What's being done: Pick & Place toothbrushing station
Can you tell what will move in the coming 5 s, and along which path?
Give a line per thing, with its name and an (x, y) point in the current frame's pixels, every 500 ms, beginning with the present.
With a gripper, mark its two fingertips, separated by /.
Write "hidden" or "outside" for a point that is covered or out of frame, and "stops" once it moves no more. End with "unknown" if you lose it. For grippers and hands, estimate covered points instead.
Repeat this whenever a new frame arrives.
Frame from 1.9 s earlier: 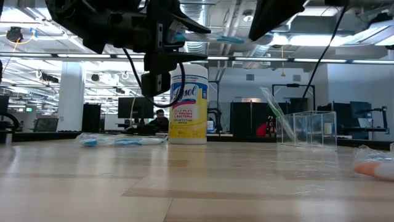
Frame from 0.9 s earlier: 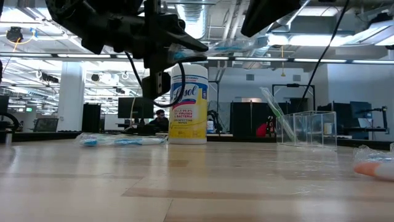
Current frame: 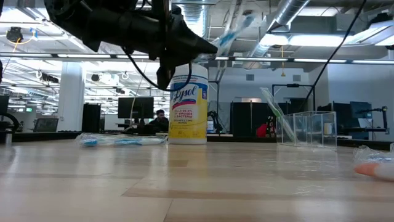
blue wrapped toothbrush: (225, 40) (218, 21) (215, 11) (215, 8) (215, 6) (215, 6) (216, 6) (225, 10) (244, 18) (260, 31) (276, 51)
robot's left gripper: (216, 54)/(217, 52) (221, 25)/(221, 23) (221, 14)/(221, 13) (221, 14)/(221, 12) (221, 13)/(221, 11) (221, 13)/(221, 12) (220, 16)/(221, 11) (217, 27)/(221, 15) stops
robot's right gripper: outside outside outside outside outside outside outside outside outside (260, 8)/(260, 8) (278, 32)/(278, 32)

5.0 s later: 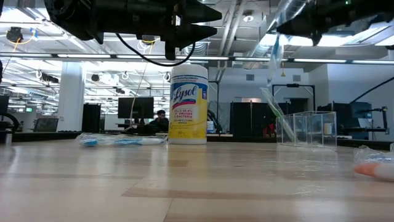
blue wrapped toothbrush: (276, 51) (291, 65) (295, 75) (297, 91) (296, 98) (295, 105) (293, 109) (290, 112) (286, 114) stops
robot's right gripper: (278, 32)/(278, 32) (291, 49)/(291, 49) (295, 59)/(295, 59) (296, 75)/(296, 75) (295, 79)/(295, 79) (290, 85)/(290, 85) (290, 91)/(290, 91) (290, 96)/(291, 96) (289, 97)/(292, 98) (286, 88)/(291, 90) (283, 80)/(287, 84)

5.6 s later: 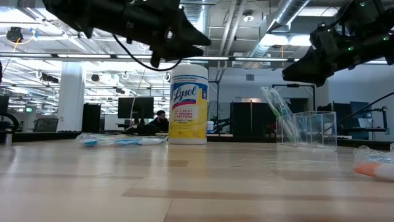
orange wrapped toothbrush: (112, 138) (112, 138) (112, 138) (112, 138) (112, 138) (112, 138) (112, 138) (114, 136) (117, 131) (121, 126) (130, 108)
robot's left gripper: (203, 52)/(209, 44) (169, 71)/(177, 65) (145, 89)/(154, 86) (120, 107)/(130, 106) (99, 123)/(110, 124) (90, 133)/(100, 134) (86, 141)/(96, 142) (92, 142)/(94, 142) (94, 140)/(94, 140) (103, 136)/(104, 136) (118, 111)/(118, 111)
robot's right gripper: (282, 73)/(282, 78) (283, 68)/(282, 73) (283, 62)/(281, 67) stops

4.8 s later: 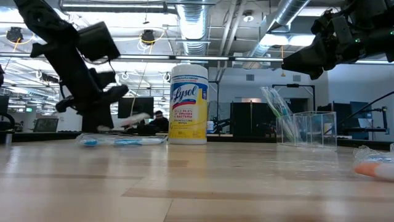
orange wrapped toothbrush: (123, 123) (139, 85) (157, 48) (182, 25) (213, 27) (225, 28) (238, 29) (250, 30) stops
robot's left gripper: (111, 126)/(112, 126) (128, 92)/(129, 91) (146, 59)/(147, 59) (170, 44)/(170, 43) (206, 45)/(206, 44) (233, 50)/(233, 49) (242, 47)/(243, 46) (242, 47)/(243, 47) (242, 48)/(243, 48) stops
robot's right gripper: (283, 61)/(281, 66) (283, 61)/(281, 66) (282, 51)/(280, 56) (282, 45)/(279, 51) (275, 32)/(273, 39) (274, 22)/(271, 29) (277, 16)/(272, 24) (273, 9)/(268, 17) (260, 7)/(256, 15) (259, 2)/(255, 10) (258, 4)/(257, 5)

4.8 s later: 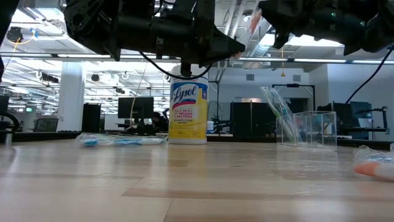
orange wrapped toothbrush: (251, 31) (251, 33) (252, 37) (261, 54) (270, 69) (280, 77) (286, 84) (290, 90) (291, 97) (288, 104) (286, 109)
robot's left gripper: (242, 50)/(243, 50) (241, 52)/(244, 49) (237, 37)/(241, 32) (236, 34)/(239, 28) stops
robot's right gripper: (258, 5)/(257, 7) (258, 4)/(258, 5) (259, 10)/(259, 10) (263, 34)/(263, 34) (271, 55)/(271, 55) (281, 60)/(281, 60) (287, 67)/(287, 67) (291, 72)/(291, 72) (290, 78)/(290, 78) (282, 85)/(282, 85) (281, 92)/(281, 92)

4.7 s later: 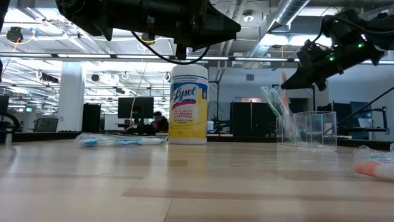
robot's right gripper: (281, 88)/(281, 88) (279, 93)/(279, 93) (277, 98)/(277, 98) (276, 98)/(278, 99) (275, 96)/(276, 98) (276, 98)/(277, 99) (280, 91)/(283, 94) (288, 80)/(289, 85) (309, 69)/(305, 76) (366, 71)/(356, 83) outside

